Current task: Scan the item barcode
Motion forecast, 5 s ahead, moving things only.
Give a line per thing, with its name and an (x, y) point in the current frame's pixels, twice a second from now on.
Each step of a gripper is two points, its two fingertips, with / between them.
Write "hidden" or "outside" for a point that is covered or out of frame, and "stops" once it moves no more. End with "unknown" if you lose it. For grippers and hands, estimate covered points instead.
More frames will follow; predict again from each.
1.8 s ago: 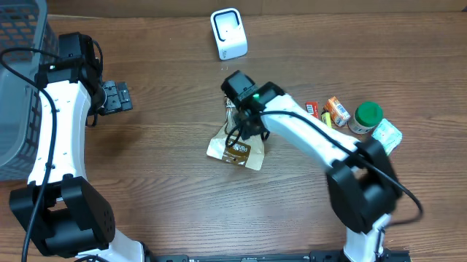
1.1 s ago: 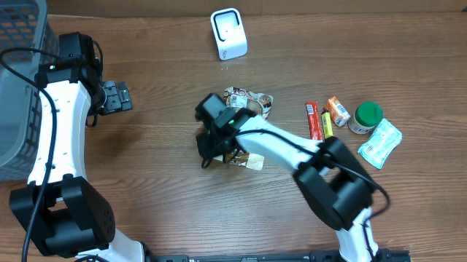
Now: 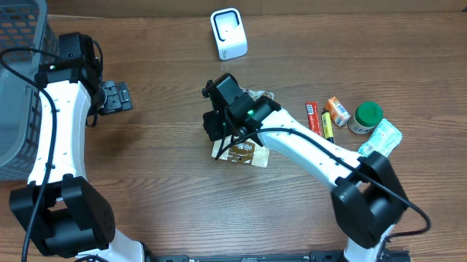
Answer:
beige and brown snack pouch: (244, 127) (255, 119) (254, 120) (254, 120) (254, 120) (252, 113) (252, 113) (250, 113) (248, 113) (239, 108) (236, 77)
robot's right gripper: (207, 127)/(217, 123) (245, 166)/(255, 162) (253, 136)/(269, 131) (265, 120)/(288, 116) (259, 126)/(284, 121) (263, 130)/(283, 125) (260, 119)/(283, 113) (261, 120)/(282, 114) (262, 119)/(271, 117) (254, 112)/(262, 110) (252, 88)/(261, 86)

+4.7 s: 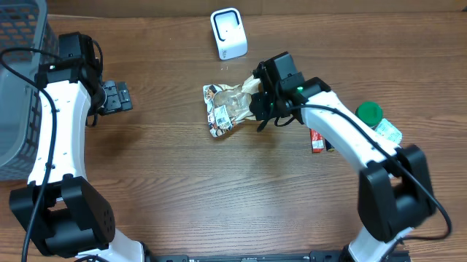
beige and brown snack pouch: (235, 106) (236, 58) (238, 11) hidden (244, 4) (241, 4) (232, 10) (222, 15) (213, 20) (215, 17) (217, 14)
robot's right gripper: (253, 108)/(261, 106) (253, 56)/(263, 53) outside outside (260, 8)/(267, 4) (257, 10)/(263, 5) (253, 10)/(258, 6) (245, 16)/(250, 12) (224, 32)/(228, 28) (226, 35)/(231, 31) (242, 40)/(248, 35)

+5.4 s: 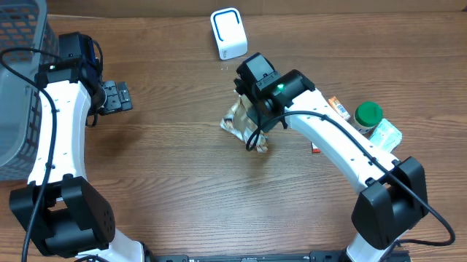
beige and brown snack pouch: (247, 122) (264, 126) stops
robot's right gripper: (267, 118)/(273, 112) (283, 115)/(315, 100) (286, 114)/(319, 100) (286, 114)/(319, 100) (287, 111)/(322, 97) (320, 105)/(370, 90) (385, 186)/(452, 169) (383, 225)/(445, 209) (343, 176)/(395, 160) (323, 153)/(364, 140) (317, 155)/(354, 147)

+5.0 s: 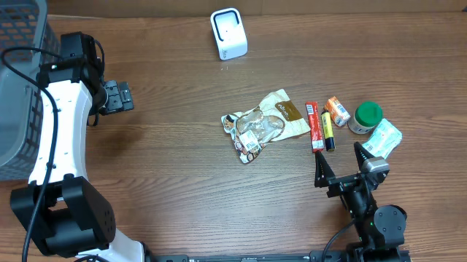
robot's left gripper: (90, 112)/(128, 105) (90, 112)/(128, 105) (90, 112)/(128, 105) (88, 109)/(126, 102) (45, 107)/(100, 96) (50, 136)/(108, 127) (92, 179)/(137, 173) (93, 141)/(143, 143) (118, 150)/(158, 150) (116, 155)/(154, 151) (116, 155)/(154, 151)

